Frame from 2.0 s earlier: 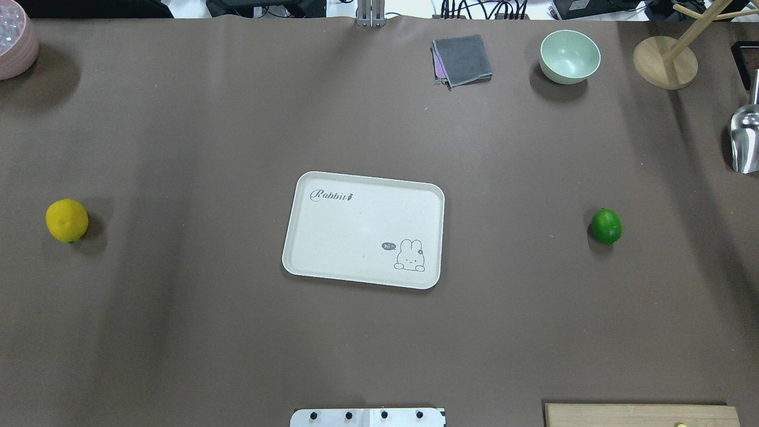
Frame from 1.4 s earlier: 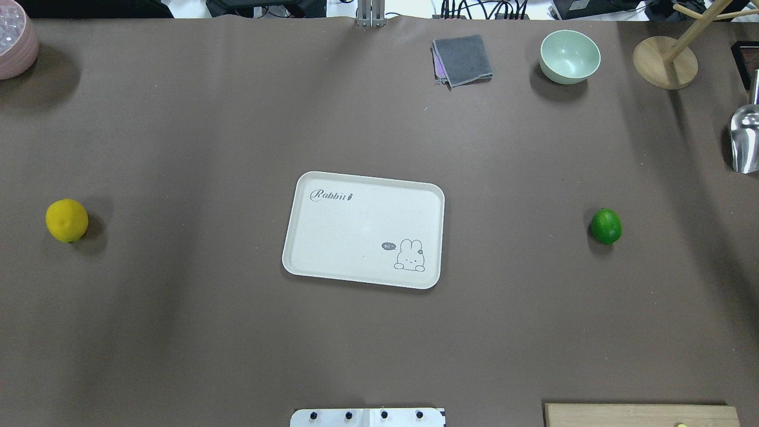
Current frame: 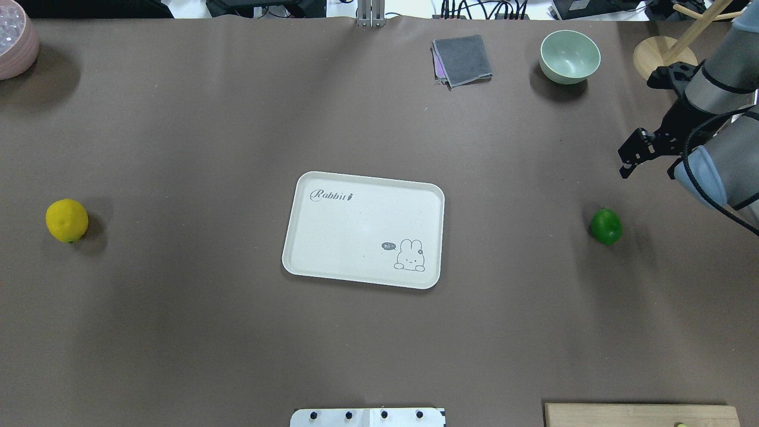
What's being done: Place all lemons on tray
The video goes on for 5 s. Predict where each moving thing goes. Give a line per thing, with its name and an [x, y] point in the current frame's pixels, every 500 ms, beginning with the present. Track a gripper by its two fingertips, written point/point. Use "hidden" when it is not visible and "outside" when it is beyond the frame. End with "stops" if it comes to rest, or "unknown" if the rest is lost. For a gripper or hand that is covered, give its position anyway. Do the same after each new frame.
yellow lemon: [66, 221] [66, 221] [66, 221] [66, 221] [66, 221] [66, 221] [66, 221] [68, 223] [77, 211] [110, 153] [181, 123]
green lime: [606, 225] [606, 225] [606, 225] [606, 226] [606, 226] [593, 214] [546, 200] [484, 198] [449, 200] [425, 203] [413, 209]
robot's left gripper: outside outside/[3, 167] outside/[42, 184] [15, 193]/[63, 191] [36, 203]/[81, 199] [41, 205]/[84, 201] [45, 215]/[86, 210] [55, 223]/[86, 218] [66, 216]/[98, 211] [96, 152]/[132, 149] [166, 125]/[203, 121]
robot's right gripper: [625, 176]/[670, 176] [598, 196]/[640, 195] [591, 213]/[632, 213] [585, 229]/[623, 228] [587, 231]/[619, 230] [584, 220]/[607, 219] [532, 202]/[555, 202] [471, 202]/[496, 204] [435, 205]/[459, 205] [411, 209]/[434, 206] [401, 211]/[426, 206]

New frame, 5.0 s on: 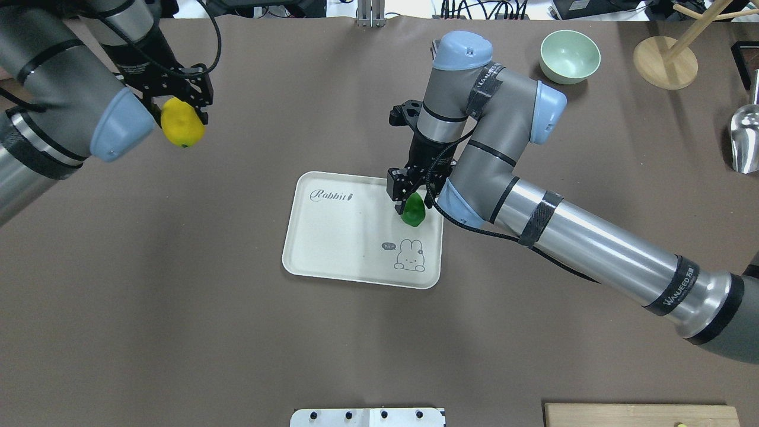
yellow lemon: [183, 122] [253, 152] [308, 205] [324, 232] stops
robot's left gripper: [167, 125]/[204, 121] [238, 155]/[274, 150] [295, 207]/[329, 201] [309, 233]/[341, 228] [308, 236]/[342, 232] [303, 228]/[347, 222] [256, 190]/[302, 184] [125, 164]/[174, 163] outside/[20, 163] outside outside
robot's right gripper: [401, 211]/[426, 206] [417, 175]/[455, 170] [500, 130]/[539, 135] [581, 129]/[624, 139] [642, 167]/[685, 170] [711, 179]/[756, 180] outside outside outside outside outside

